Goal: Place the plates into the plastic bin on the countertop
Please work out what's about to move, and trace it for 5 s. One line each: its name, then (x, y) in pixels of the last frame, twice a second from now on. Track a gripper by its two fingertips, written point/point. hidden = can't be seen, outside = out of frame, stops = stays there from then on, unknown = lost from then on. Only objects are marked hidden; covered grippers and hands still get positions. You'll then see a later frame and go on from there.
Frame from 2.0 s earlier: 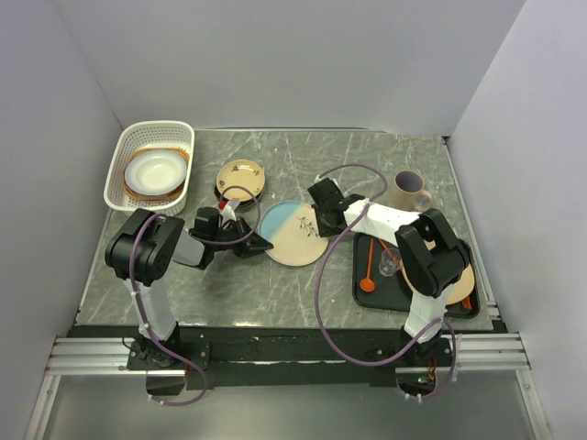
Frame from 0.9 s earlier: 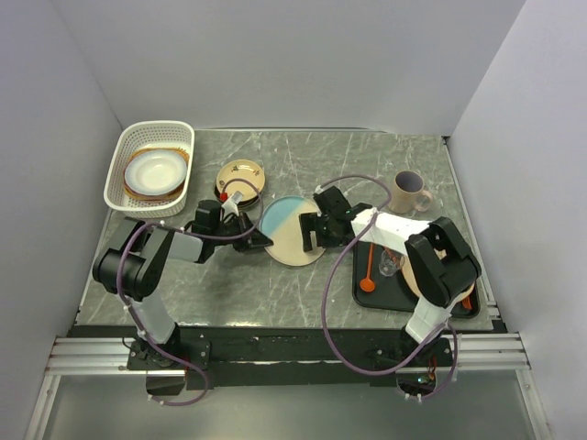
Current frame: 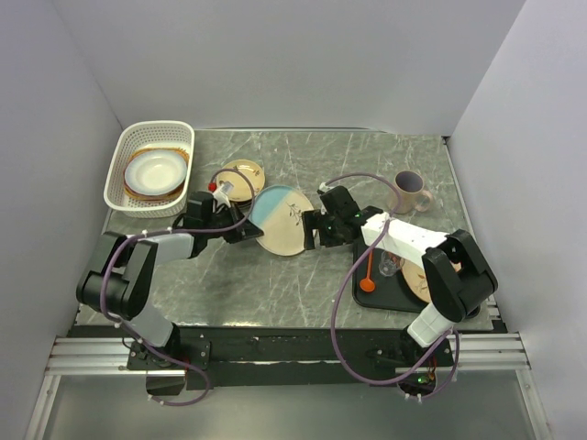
blue and cream plate: (283, 220) (265, 208) (251, 196) (235, 183) (214, 169) (196, 162) (172, 160) (154, 163) (149, 167) stops
robot's left gripper: (261, 233)/(262, 232) (245, 223)/(246, 222) (230, 213)/(231, 212) (215, 199)/(216, 198) (199, 190)/(199, 189) (183, 184)/(184, 183) (165, 183)/(166, 182) (150, 187)/(150, 185) (144, 189)/(144, 188) (146, 195)/(146, 193) (139, 189)/(139, 175)

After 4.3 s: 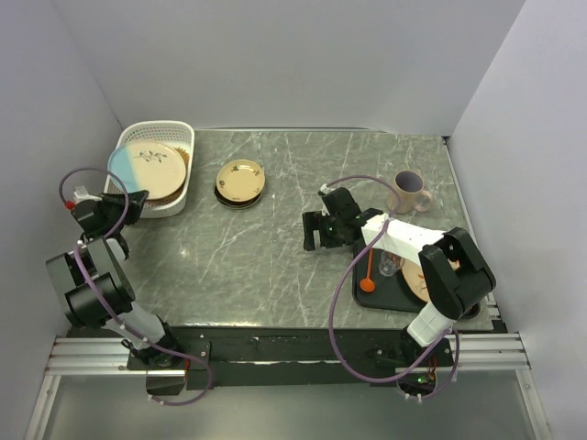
robot's left gripper: (145, 192)/(145, 191) (143, 192)/(143, 186) (139, 193)/(139, 170) (127, 204)/(132, 178) (132, 201)/(145, 177) (162, 191)/(181, 173) (188, 190)/(209, 176) (206, 206)/(228, 195) (212, 209)/(234, 197) (213, 210)/(235, 198) (216, 214)/(238, 203)
robot's right gripper: (306, 247)/(332, 243) (306, 247)/(333, 243) (306, 247)/(333, 244) (305, 247)/(332, 244) (298, 235)/(325, 232) (285, 213)/(310, 212) (268, 198)/(289, 201) (260, 183)/(277, 187) (261, 181)/(273, 186) (262, 180)/(268, 182) (265, 183)/(265, 183)

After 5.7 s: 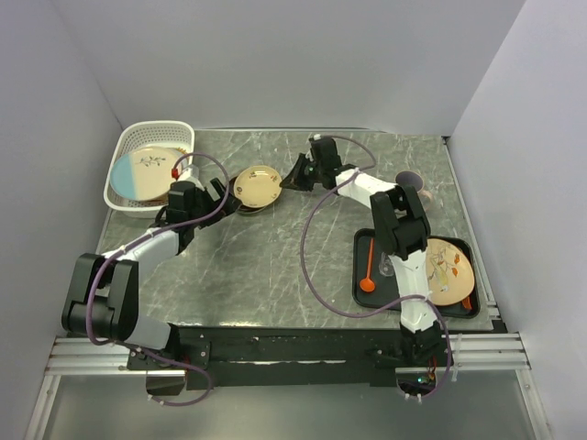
small tan floral plate: (258, 186) (260, 189) (263, 199) (264, 206) (265, 206) (266, 208) (267, 212) (268, 208) (261, 199) (243, 190) (208, 175)
robot's left gripper: (218, 213)/(240, 202) (222, 210)/(243, 199) (229, 219)/(247, 208) (236, 219)/(251, 209) (244, 219)/(253, 213) (251, 212)/(251, 212) (250, 216)/(250, 216) (249, 212)/(249, 212) (243, 202)/(243, 202) (223, 198)/(223, 198) (187, 182)/(187, 182)
robot's right gripper: (281, 185)/(281, 185) (284, 187)/(284, 187) (287, 196)/(287, 196) (288, 201)/(288, 201) (288, 202)/(288, 202) (293, 204)/(293, 204) (282, 198)/(294, 207) (289, 198)/(308, 206) (295, 206)/(316, 213) (299, 217)/(320, 223) (306, 217)/(328, 222)

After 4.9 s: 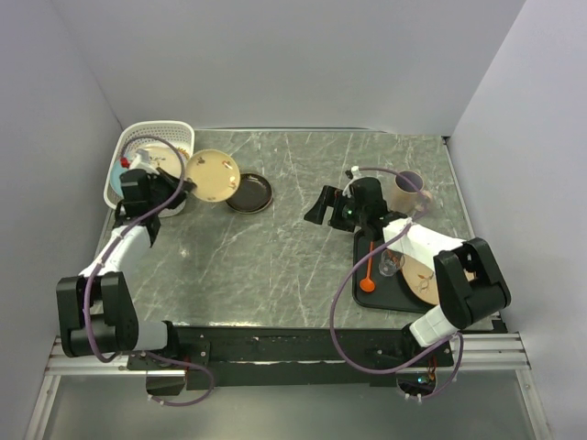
small tan floral plate: (212, 175) (178, 171) (160, 169) (159, 171) (156, 172) stops
robot's left gripper: (194, 185)/(194, 185) (162, 183)/(162, 183) (145, 183)/(145, 183) (145, 185)/(145, 185) (140, 183)/(140, 183) (138, 187)/(140, 183) (127, 190)/(136, 165) (136, 192)/(145, 169) (172, 184)/(186, 166) (194, 194)/(211, 180) (205, 204)/(223, 190)
robot's right gripper: (306, 216)/(328, 222) (306, 219)/(328, 224) (306, 220)/(328, 225) (306, 222)/(328, 226) (306, 224)/(328, 229) (305, 227)/(327, 232) (304, 227)/(326, 232) (292, 214)/(314, 220) (279, 200)/(300, 207) (271, 198)/(288, 205) (266, 194)/(278, 199)

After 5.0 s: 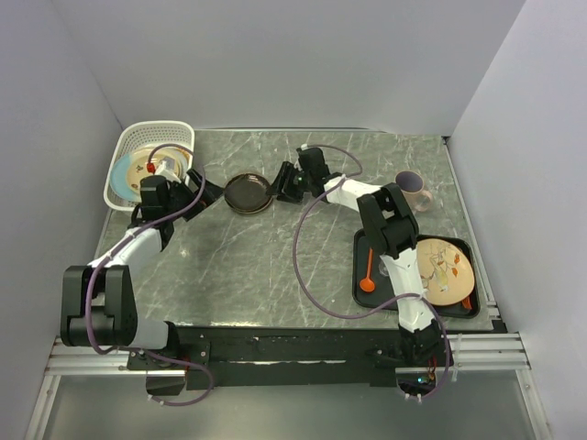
clear tinted glass plate: (248, 192) (248, 192) (249, 193) (249, 195) (249, 195) (249, 195) (249, 195) (249, 194) (250, 193) (248, 189) (244, 176)
robot's left gripper: (206, 204)/(224, 190) (213, 211)/(232, 197) (217, 211)/(234, 198) (228, 209)/(237, 202) (228, 208)/(237, 201) (228, 204)/(236, 197) (235, 205)/(239, 202) (236, 204)/(236, 204) (237, 204)/(238, 204) (238, 203)/(239, 203) (232, 188)/(232, 188)
robot's right gripper: (266, 194)/(277, 199) (270, 198)/(270, 198) (270, 201)/(271, 201) (270, 202)/(271, 203) (270, 202)/(272, 202) (270, 202)/(272, 203) (270, 202)/(271, 202) (270, 202)/(272, 202) (265, 199)/(283, 207) (276, 209)/(295, 217) (278, 205)/(297, 212)

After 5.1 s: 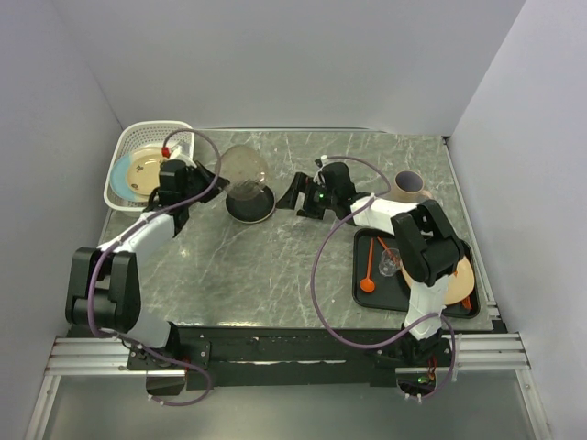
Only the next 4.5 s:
clear tinted glass plate: (242, 172) (196, 163) (171, 166) (163, 171) (158, 169) (152, 173) stops
robot's left gripper: (227, 182)/(227, 182) (176, 175)/(176, 175) (163, 179)/(163, 179) (157, 186)/(157, 186) (146, 181)/(146, 181) (143, 186)/(146, 176) (129, 184)/(139, 160) (124, 187)/(136, 162) (116, 188)/(130, 162) (158, 176)/(178, 156)
robot's right gripper: (277, 205)/(297, 212) (270, 208)/(289, 215) (270, 210)/(290, 217) (270, 211)/(290, 218) (270, 211)/(290, 218) (270, 212)/(290, 219) (269, 212)/(289, 219) (269, 212)/(289, 219) (269, 212)/(289, 219) (267, 210)/(284, 217)

